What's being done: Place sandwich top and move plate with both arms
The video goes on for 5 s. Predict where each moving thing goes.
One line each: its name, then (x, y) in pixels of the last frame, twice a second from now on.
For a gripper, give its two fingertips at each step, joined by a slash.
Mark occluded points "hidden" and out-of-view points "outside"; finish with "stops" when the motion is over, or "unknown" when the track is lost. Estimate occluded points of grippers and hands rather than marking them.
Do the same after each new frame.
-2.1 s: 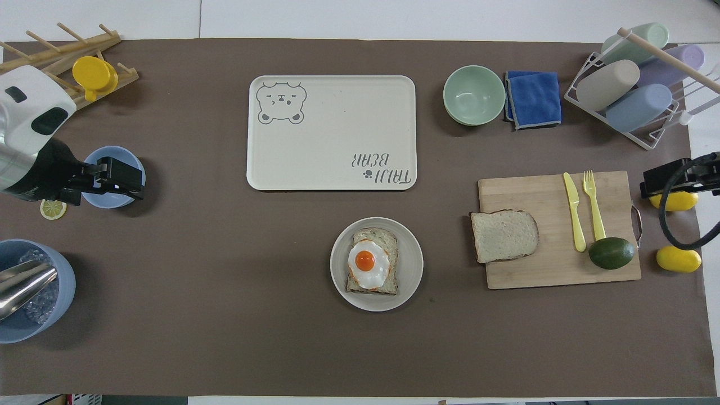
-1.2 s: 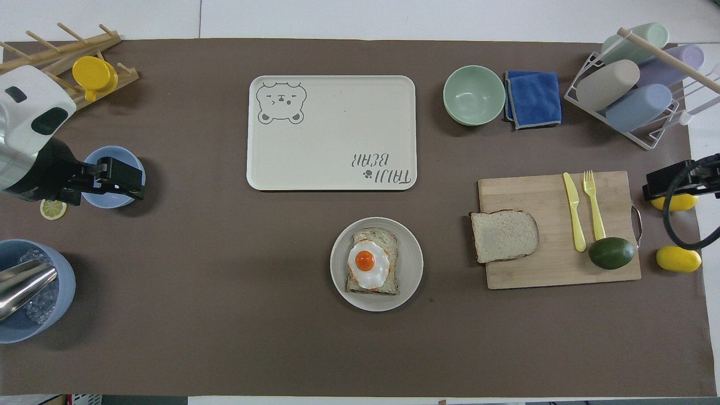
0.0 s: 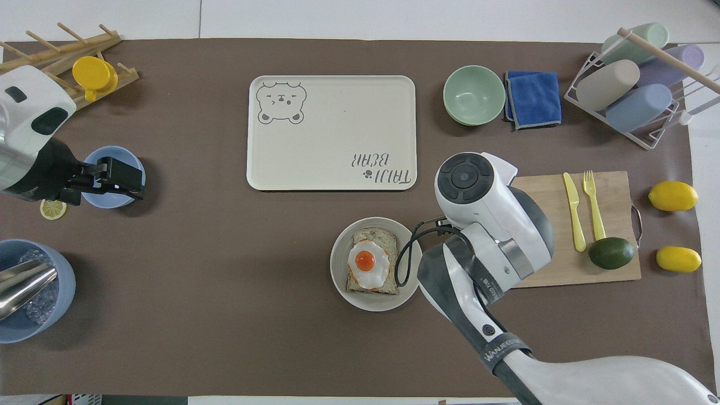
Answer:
plain bread slice: hidden (504, 235) (504, 235) (504, 235) (492, 231) (408, 236) (376, 245) (376, 250) stops
robot's left gripper: (138, 191)/(78, 197) (138, 191)/(78, 197) (138, 191)/(78, 197) (138, 191)/(78, 197) (138, 191)/(78, 198) (138, 191)/(78, 198) (134, 191)/(74, 197) (125, 189)/(65, 197) (122, 189)/(63, 198) (170, 208)/(116, 214) (277, 248)/(232, 253)
robot's right gripper: (496, 217)/(454, 227) (499, 229)/(459, 241) (501, 233)/(468, 244) (500, 234)/(472, 244) (484, 232)/(478, 234) (399, 234)/(394, 236) (375, 247)/(371, 249) (370, 254)/(351, 261) (398, 225)/(352, 235) (588, 192)/(527, 189) (660, 195)/(597, 190)

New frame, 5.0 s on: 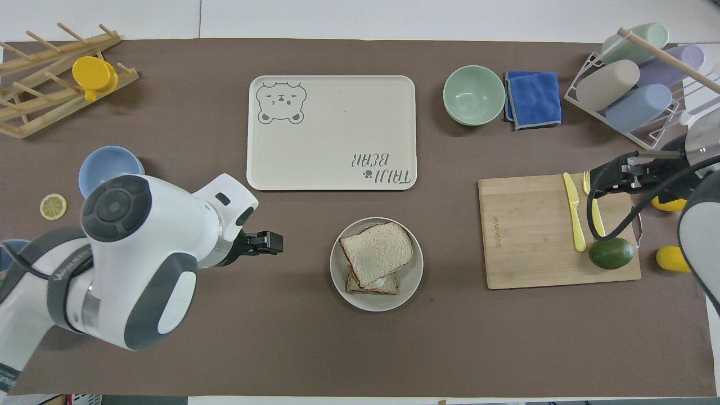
plain bread slice: (376, 253) (376, 253) (376, 253) (376, 253) (372, 249) (373, 249) (352, 212) (330, 156) (322, 126) stops
round white plate: (377, 263) (377, 263) (377, 263) (377, 263) (374, 260) (375, 260) (352, 226) (332, 170) (324, 140) stops
toast with fried egg: (372, 262) (372, 262) (372, 262) (372, 262) (371, 259) (371, 259) (349, 225) (329, 170) (320, 140) stops
robot's left gripper: (274, 246)/(228, 251) (321, 266)/(281, 271) (333, 262)/(299, 267) (336, 262)/(312, 266) (335, 265)/(329, 266) (335, 264)/(333, 264) (314, 236)/(312, 236) (276, 167)/(274, 168) (282, 139)/(280, 140) stops
robot's right gripper: (659, 195)/(596, 190) (688, 185)/(627, 185) (699, 178)/(637, 181) (706, 181)/(644, 185) stops

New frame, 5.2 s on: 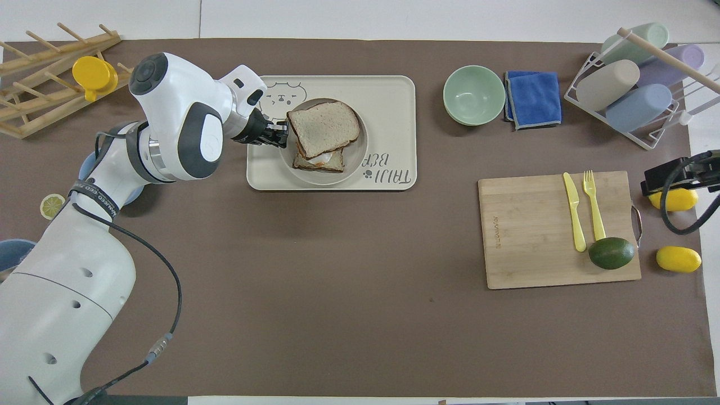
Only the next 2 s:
robot's left gripper: (283, 141)/(281, 141) (287, 135)/(259, 139) (191, 104)/(152, 114) (90, 134)/(32, 140) (89, 193)/(29, 198)

